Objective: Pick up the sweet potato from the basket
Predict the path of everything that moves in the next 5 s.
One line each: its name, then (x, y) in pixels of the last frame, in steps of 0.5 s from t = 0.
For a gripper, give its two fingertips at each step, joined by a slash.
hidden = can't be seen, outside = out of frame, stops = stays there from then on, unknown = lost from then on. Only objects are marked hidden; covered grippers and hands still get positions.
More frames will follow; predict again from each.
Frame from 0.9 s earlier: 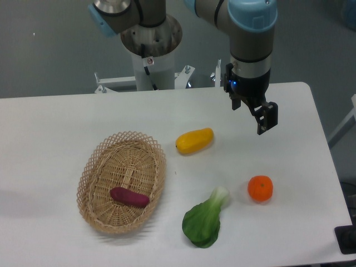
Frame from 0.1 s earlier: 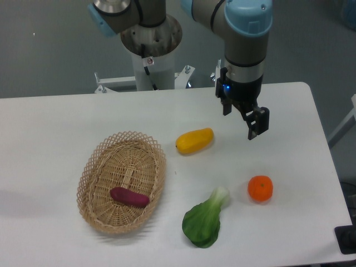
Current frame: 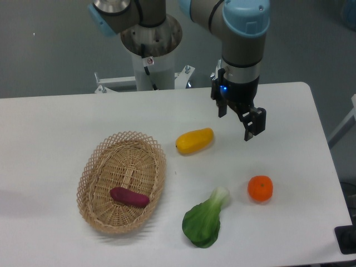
purple sweet potato: (130, 197) (130, 197) (130, 197) (130, 197) (130, 197) (130, 197) (130, 197) (130, 197) (131, 198) (138, 198) (187, 185)
gripper: (247, 138)/(224, 116) (223, 146)/(193, 131) (176, 159)/(148, 142) (140, 193)/(121, 171) (123, 199)/(113, 174) (119, 207)/(112, 181) (121, 211)/(115, 185) (121, 208)/(117, 191) (123, 204)/(121, 194) (123, 205)/(120, 195) (179, 194)/(173, 185)

